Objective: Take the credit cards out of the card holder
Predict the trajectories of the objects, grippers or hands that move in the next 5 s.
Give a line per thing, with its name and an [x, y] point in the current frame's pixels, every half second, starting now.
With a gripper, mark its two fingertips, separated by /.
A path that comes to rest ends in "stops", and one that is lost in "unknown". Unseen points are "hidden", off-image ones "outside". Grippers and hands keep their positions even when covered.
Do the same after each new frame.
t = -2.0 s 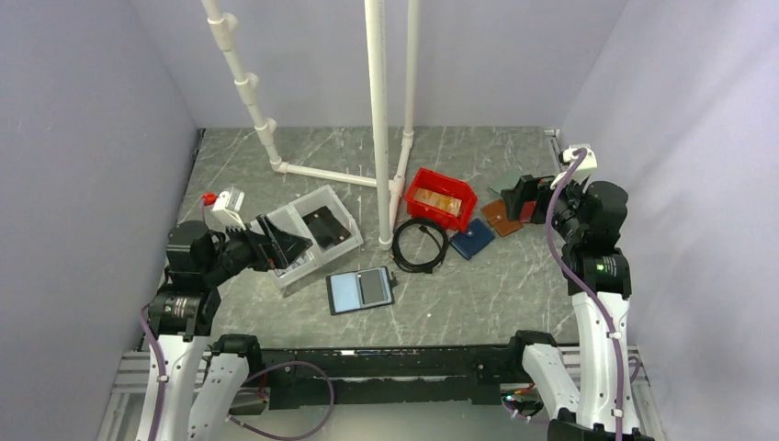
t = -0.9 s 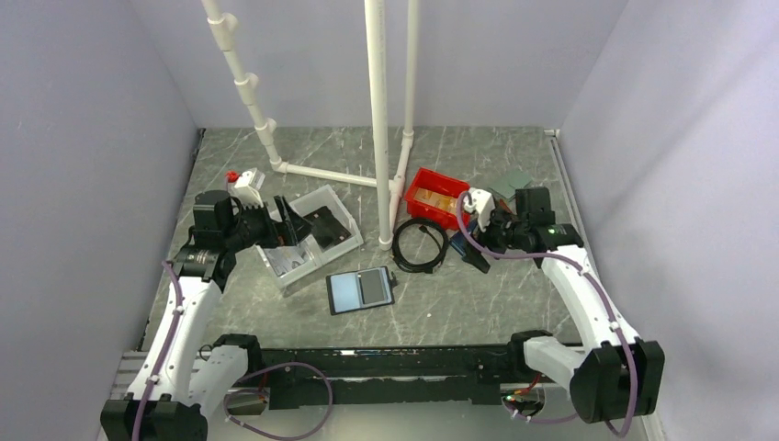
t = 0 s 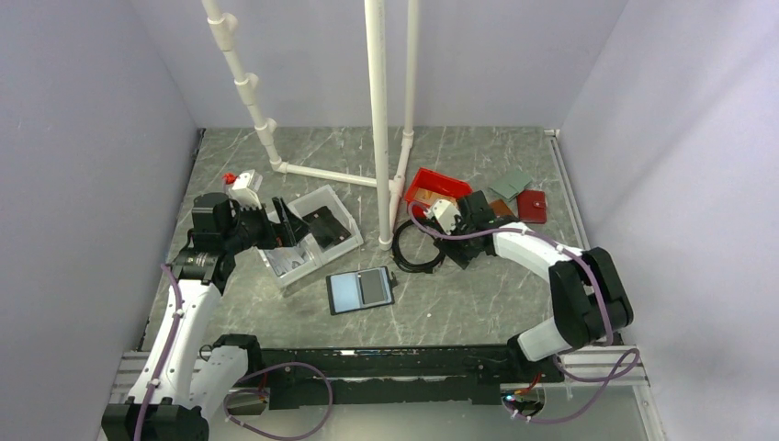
blue card holder: [472, 239] [472, 239] [470, 252] [448, 286] [432, 307] stops
robot's left gripper: [284, 228]/[310, 227] [283, 228]/[310, 226] [288, 228]/[313, 228] [309, 234]/[328, 236] [339, 269]/[357, 270] [381, 303]/[404, 308] [422, 307]/[436, 309] [414, 305]/[428, 306] stops
robot's right gripper: [457, 259]/[472, 239] [466, 247]/[468, 245] [471, 259]/[471, 258] [451, 306]/[451, 305] [446, 329]/[440, 313] [446, 289]/[450, 264] [456, 269]/[469, 251] stops

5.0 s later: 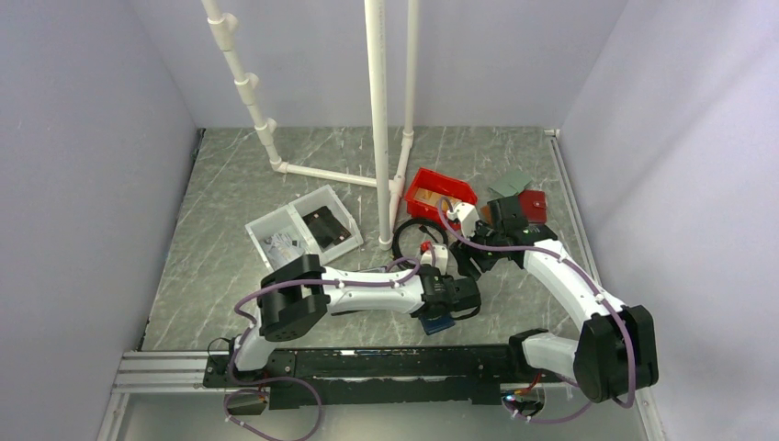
blue card holder: [432, 309] [432, 309] [432, 310] [432, 312] [432, 312] [431, 312] [424, 312] [417, 312] [414, 312] [408, 305] [408, 302]
robot's left gripper: [411, 302]/[425, 303] [415, 301]/[431, 303] [414, 304]/[429, 306] [415, 310]/[432, 312] [415, 310]/[431, 312] [419, 309]/[426, 310] [410, 308]/[412, 308] [401, 307]/[402, 307] [395, 307]/[395, 307] [387, 315]/[387, 315] [384, 317]/[384, 317]
robot's right gripper: [460, 271]/[473, 255] [460, 272]/[474, 256] [461, 273]/[474, 257] [460, 273]/[473, 257] [460, 273]/[473, 257] [459, 274]/[472, 258] [458, 275]/[470, 260] [450, 289]/[455, 268] [431, 325]/[420, 293] [419, 336]/[403, 306] [417, 321]/[410, 304]

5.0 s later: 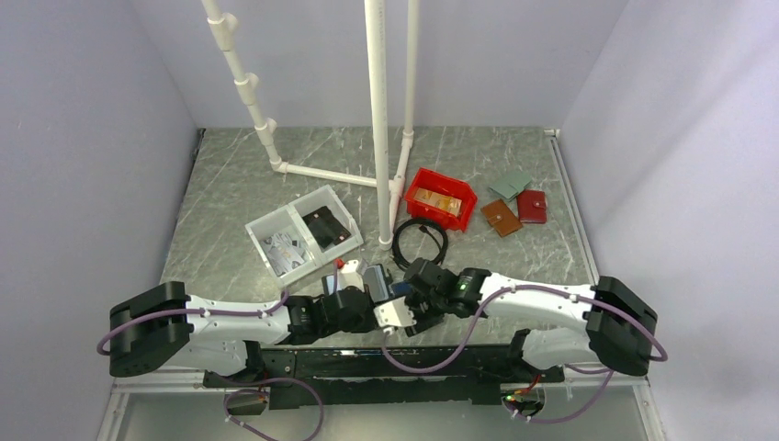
blue card holder: [408, 302] [410, 296] [412, 293] [411, 291] [411, 289] [411, 287] [411, 283] [411, 277] [419, 279] [424, 282] [427, 281]
robot's left gripper: [383, 317]/[383, 317] [380, 320]/[380, 320] [390, 317]/[394, 317] [390, 298]/[397, 298] [389, 299]/[396, 298] [388, 298]/[395, 298] [389, 296]/[397, 297] [393, 292]/[402, 294] [402, 279]/[414, 279] [405, 287]/[419, 286] [403, 298]/[419, 297]
robot's right gripper: [418, 318]/[411, 303] [432, 289]/[432, 285] [441, 286]/[441, 285] [434, 295]/[436, 279] [420, 318]/[416, 285] [422, 292]/[423, 282] [426, 281]/[426, 279] [433, 272]/[433, 272] [436, 274]/[437, 274] [445, 278]/[446, 278] [447, 275]/[448, 275]

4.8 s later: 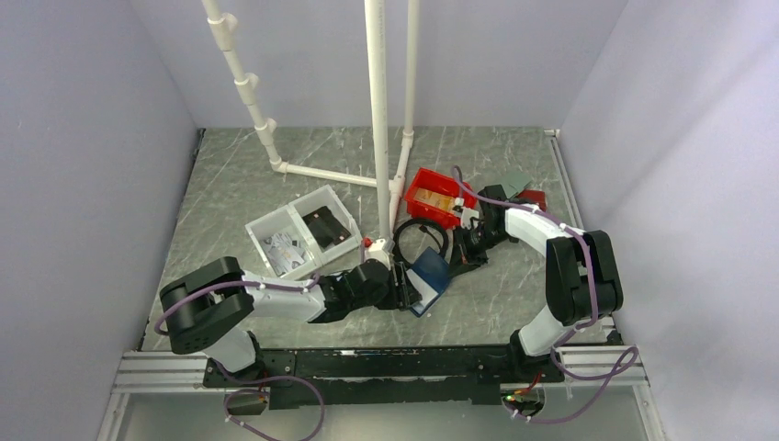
blue card holder: [427, 281] [428, 281] [428, 281] [427, 281] [430, 279] [426, 280] [431, 281] [432, 284] [433, 286] [434, 291] [432, 298]
orange credit card: hidden hidden [427, 284] [424, 289] [424, 282] hidden hidden hidden hidden hidden [427, 300]
robot's left gripper: [404, 297]/[420, 296] [406, 295]/[420, 295] [414, 289]/[427, 289] [413, 280]/[418, 280] [416, 278]/[416, 278] [418, 278]/[418, 278] [426, 278]/[426, 278] [429, 280]/[429, 280] [429, 282]/[429, 282] [425, 285]/[425, 285] [419, 293]/[419, 293]
robot's right gripper: [448, 274]/[448, 274] [447, 275]/[448, 275] [445, 274]/[447, 274] [443, 270]/[448, 271] [440, 262]/[453, 260] [431, 272]/[433, 265] [420, 298]/[420, 290] [424, 314]/[422, 306] [429, 311]/[428, 307] [434, 300]/[433, 296] [437, 297]/[437, 292]

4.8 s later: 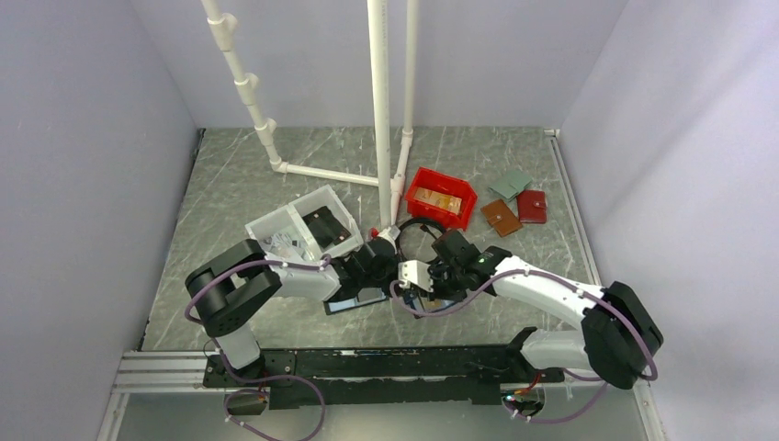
blue card holder: [432, 297] [432, 301] [432, 302] [432, 302] [431, 300] [428, 295] [425, 290] [426, 287] [427, 284] stops
robot's right gripper: [438, 296]/[438, 292] [427, 300]/[428, 294] [427, 301]/[429, 295] [427, 301]/[429, 295] [428, 300]/[430, 293] [429, 287]/[432, 281] [422, 280]/[424, 275] [424, 280]/[425, 275] [426, 282]/[426, 277] stops

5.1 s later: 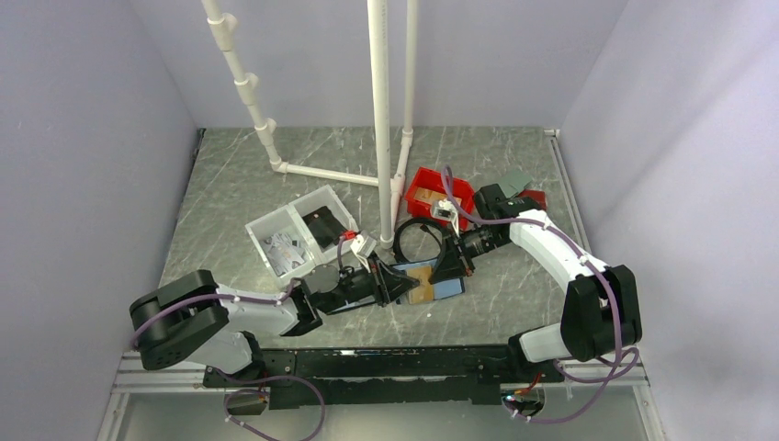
blue card holder: [428, 281] [428, 282] [427, 284] [427, 286] [427, 288] [427, 289] [426, 289] [420, 288] [414, 287] [410, 288] [407, 290]
robot's left gripper: [417, 279]/[418, 281] [415, 277]/[418, 281] [412, 277]/[414, 279] [384, 267]/[396, 281] [376, 286]/[391, 304] [398, 281]/[407, 295] [404, 286]/[404, 286] [394, 285]/[394, 285] [387, 286]/[387, 286] stops

